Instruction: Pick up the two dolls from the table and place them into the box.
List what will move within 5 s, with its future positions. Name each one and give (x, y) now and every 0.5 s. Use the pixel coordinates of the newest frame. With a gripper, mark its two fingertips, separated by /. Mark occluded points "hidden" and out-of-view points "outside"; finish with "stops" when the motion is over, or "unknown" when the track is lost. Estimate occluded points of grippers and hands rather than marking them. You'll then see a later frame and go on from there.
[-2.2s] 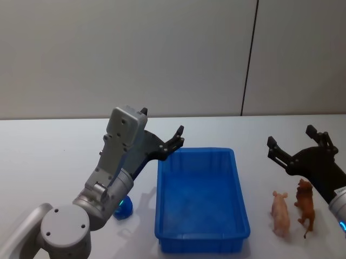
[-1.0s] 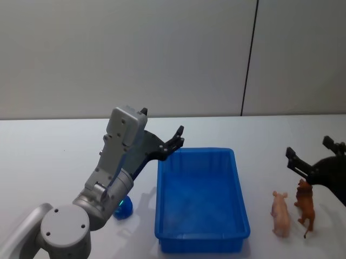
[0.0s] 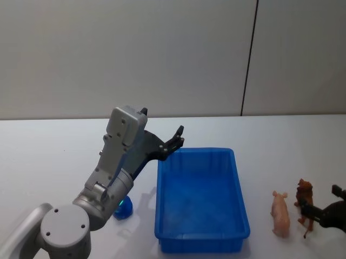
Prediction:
brown toy lion: (305, 204) (305, 204) (305, 204) (304, 203) (304, 190) (301, 170) (282, 143) (248, 141) (232, 171) (216, 201) (212, 207)
robot's right gripper: (301, 201)/(332, 190) (295, 214)/(325, 203) (290, 220)/(320, 208) (293, 217)/(313, 210) (302, 210)/(311, 207) (303, 185)/(312, 182) (284, 158)/(293, 153) (244, 153)/(252, 147) (210, 169)/(224, 158) (211, 171)/(237, 152) (241, 177)/(269, 160)

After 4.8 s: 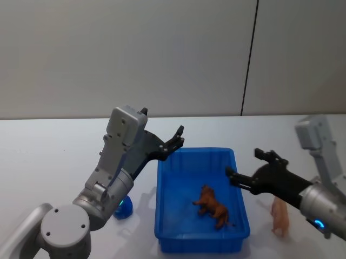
pink toy pig: (280, 214) (280, 214) (280, 214) (280, 214) (279, 213) (277, 210) (275, 197) (266, 171) (235, 159) (225, 205) (227, 222)
robot's right gripper: (229, 172)/(256, 154) (258, 187)/(287, 172) (272, 206)/(302, 193) (271, 220)/(300, 208) (265, 221)/(291, 211) (269, 219)/(283, 214) (273, 209)/(284, 205) (266, 180)/(277, 175) (234, 162)/(245, 156) (209, 173)/(228, 160) (213, 172)/(241, 155)

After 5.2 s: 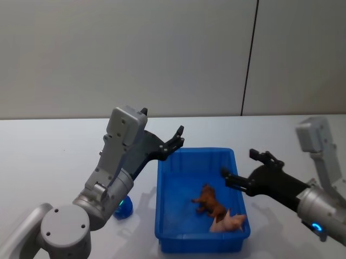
round blue toy: (122, 207) (122, 207) (122, 207) (122, 207) (122, 207) (122, 207) (122, 207) (122, 207) (122, 207) (120, 203) (121, 174)
robot's left gripper: (145, 109)/(180, 126) (145, 109)/(180, 127) (131, 120)/(166, 136) (109, 150)/(144, 163) (104, 169)/(138, 182) (103, 178)/(135, 191) (106, 184)/(136, 197) (109, 191)/(136, 203) (116, 198)/(132, 204) (116, 194)/(128, 200) (116, 159)/(123, 163)
robot's right gripper: (224, 172)/(252, 155) (243, 174)/(271, 157) (249, 175)/(277, 158) stops

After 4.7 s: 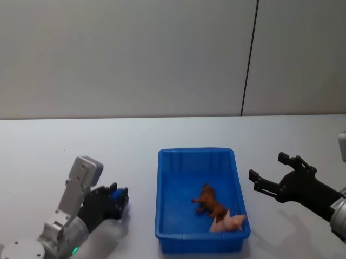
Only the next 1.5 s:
round blue toy: (118, 199) (123, 156) (151, 134) (174, 148)
robot's left gripper: (116, 185)/(124, 189) (120, 144)/(127, 147) (151, 123)/(156, 125) (173, 130)/(181, 136)

